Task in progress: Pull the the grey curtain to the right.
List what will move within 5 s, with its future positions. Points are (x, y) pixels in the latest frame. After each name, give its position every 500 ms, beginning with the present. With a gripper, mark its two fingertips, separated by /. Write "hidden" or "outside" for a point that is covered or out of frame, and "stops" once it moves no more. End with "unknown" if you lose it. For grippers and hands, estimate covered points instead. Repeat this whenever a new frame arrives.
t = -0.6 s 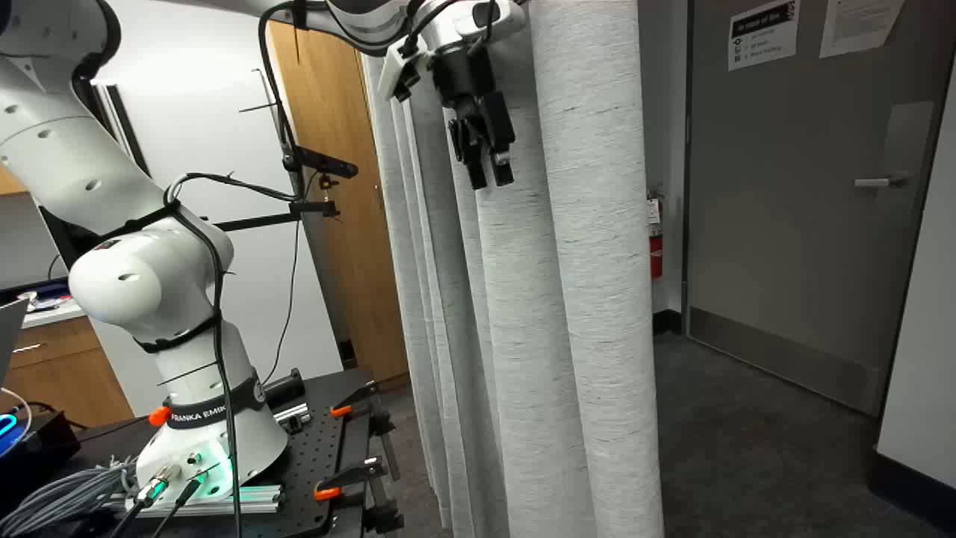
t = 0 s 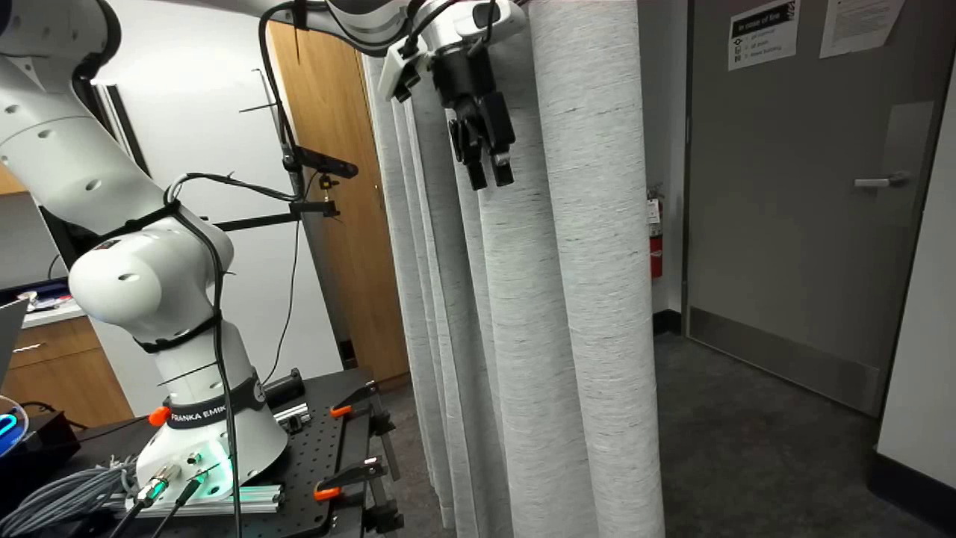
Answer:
gripper: (505, 184)/(482, 189) (505, 184)/(482, 189) (505, 184)/(482, 189) (505, 184)/(482, 189) (504, 186)/(481, 191) (540, 149)/(517, 159) (581, 34)/(557, 65) outside outside outside outside

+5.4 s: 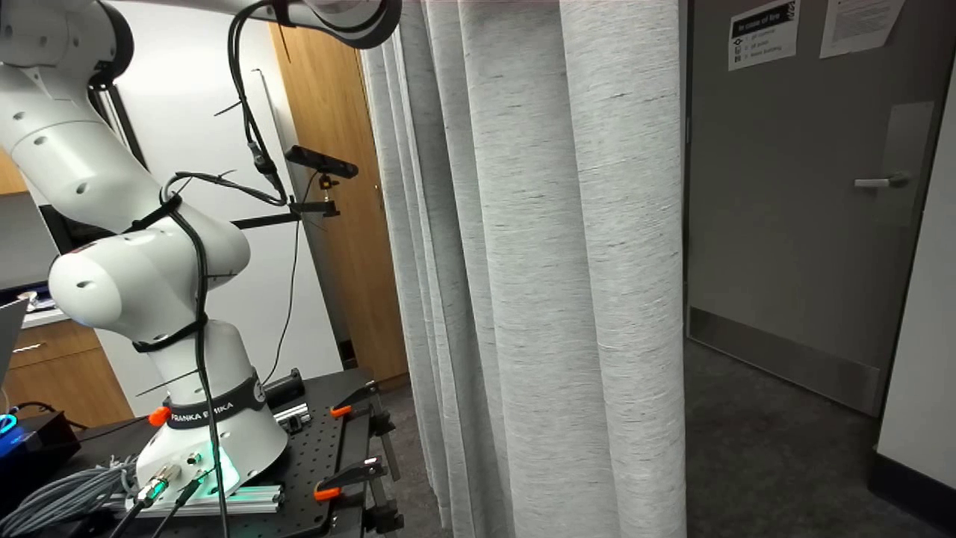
grey curtain: (539, 257) (553, 257) (657, 262) (665, 262) (657, 260) (650, 259) (652, 259) (645, 262) (638, 265) (653, 265) (675, 265)

